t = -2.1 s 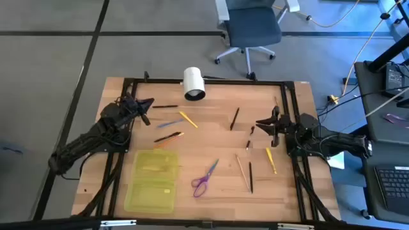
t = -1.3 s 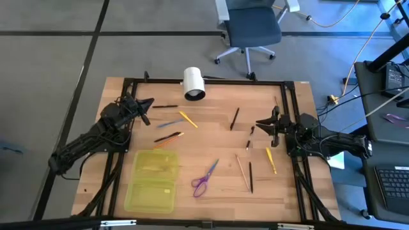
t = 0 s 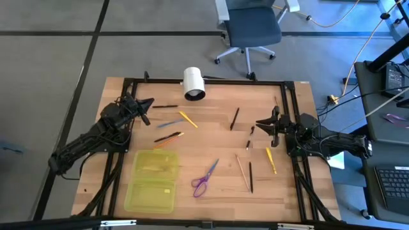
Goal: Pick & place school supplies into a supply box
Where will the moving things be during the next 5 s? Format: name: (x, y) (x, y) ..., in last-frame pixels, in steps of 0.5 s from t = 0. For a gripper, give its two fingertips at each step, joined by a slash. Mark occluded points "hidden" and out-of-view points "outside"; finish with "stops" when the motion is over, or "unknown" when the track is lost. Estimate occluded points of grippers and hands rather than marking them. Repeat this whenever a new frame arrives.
robot's left gripper: (154, 99)/(154, 99) (154, 99)/(154, 99) (154, 99)/(154, 99) (154, 99)/(154, 99) (154, 99)/(154, 99) (153, 98)/(154, 99) (154, 98)/(156, 101) (161, 94)/(163, 97) (164, 98)/(167, 101) (160, 102)/(163, 104) (157, 103)/(159, 106)
robot's right gripper: (256, 125)/(256, 122) (256, 125)/(256, 122) (256, 124)/(256, 122) (256, 124)/(256, 122) (256, 124)/(256, 121) (257, 118)/(257, 116) (261, 108)/(262, 106) stops

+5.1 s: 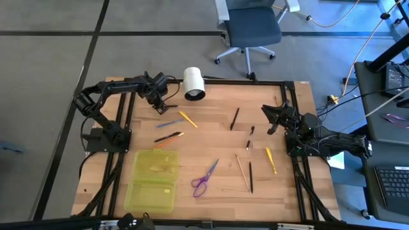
slim black pen: (165, 107) (165, 107) (164, 106) (163, 103) (164, 103) (164, 112) (166, 134) (164, 158) (158, 180) (154, 186) (151, 187)
robot's left gripper: (157, 103)/(159, 106) (157, 103)/(159, 106) (157, 106)/(159, 108) (157, 108)/(158, 109) (156, 108)/(156, 108) (157, 112)/(157, 113) (160, 135)/(160, 135) (155, 159)/(155, 160) (149, 185)/(149, 186) (140, 191)/(140, 192) (141, 189)/(141, 192)

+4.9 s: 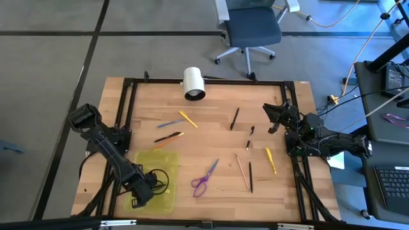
robot's left gripper: (141, 190)/(141, 191) (139, 190)/(139, 193) (145, 191)/(146, 194) (151, 188)/(152, 192) (159, 182)/(161, 189) (172, 162)/(174, 168) (167, 131)/(170, 134) (160, 122)/(163, 125) (159, 122)/(162, 125) (160, 123)/(162, 126) (159, 126)/(161, 129)

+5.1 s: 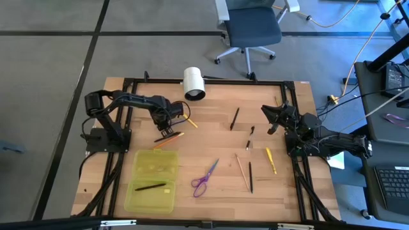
blue pen: (170, 123) (169, 124) (168, 130) (165, 155) (159, 184) (154, 191) stops
robot's left gripper: (159, 126)/(161, 129) (161, 127)/(161, 128) (158, 132)/(158, 132) (161, 161)/(162, 162) (145, 195)/(146, 195) (141, 196)/(142, 197) (141, 195)/(142, 198) (147, 189)/(148, 194) (176, 155)/(177, 160) (166, 129)/(170, 133) (165, 126)/(170, 132)

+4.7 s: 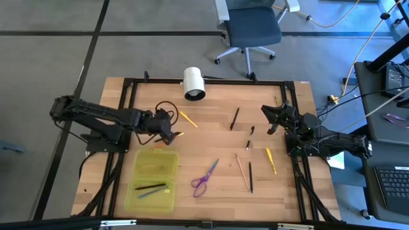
black pen with grip: (167, 137) (167, 137) (167, 137) (167, 137) (167, 137) (168, 136) (169, 143) (161, 176) (157, 191) stops
robot's left gripper: (166, 126)/(170, 129) (165, 127)/(170, 133) (157, 132)/(162, 137) (155, 135)/(160, 140) (156, 138)/(160, 143) (160, 139)/(160, 139) (160, 144)/(161, 145) (152, 183)/(152, 183) (146, 197)/(146, 198) stops

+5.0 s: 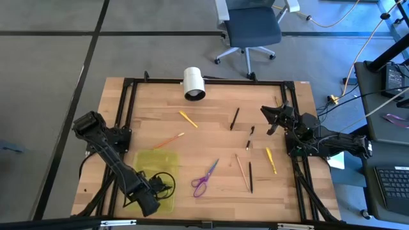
orange pen: (169, 141) (169, 141) (169, 141) (169, 141) (169, 141) (169, 141) (169, 141) (170, 141) (169, 140) (165, 136) (161, 135)
robot's left gripper: (148, 196)/(148, 198) (141, 191)/(144, 196) (154, 174)/(157, 181) (173, 136)/(177, 141) (177, 124)/(181, 129) (178, 131)/(182, 135) (179, 134)/(182, 138) (180, 137)/(181, 137) (180, 134)/(180, 134) (178, 131)/(179, 131) (178, 129)/(178, 129)

